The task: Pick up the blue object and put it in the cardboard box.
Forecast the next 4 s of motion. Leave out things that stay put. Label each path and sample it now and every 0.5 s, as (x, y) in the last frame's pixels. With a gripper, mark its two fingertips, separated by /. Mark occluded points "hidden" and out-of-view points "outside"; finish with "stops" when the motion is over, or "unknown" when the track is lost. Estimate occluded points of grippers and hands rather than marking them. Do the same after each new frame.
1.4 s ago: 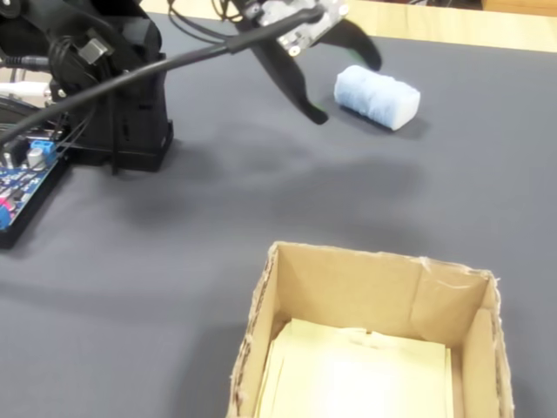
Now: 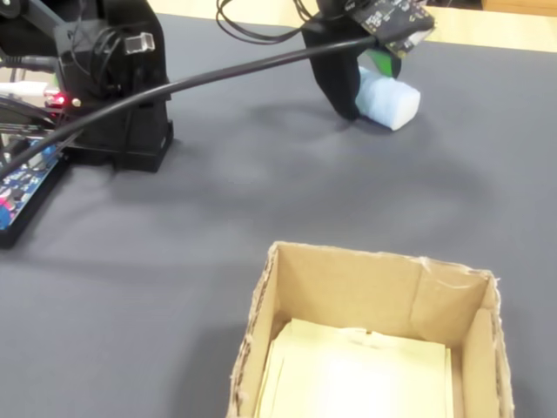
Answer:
light blue yarn spool: (377, 98) (393, 76) (405, 70) (399, 124) (392, 250) (385, 377) (383, 358) stops
black robot gripper: (352, 117)/(394, 80) (375, 99)/(413, 59) (390, 94)/(425, 55) (370, 143)/(414, 121) (360, 208)/(401, 189) (380, 227)/(420, 181) (386, 176)/(439, 111) (333, 178)/(382, 124) (301, 179)/(348, 132)

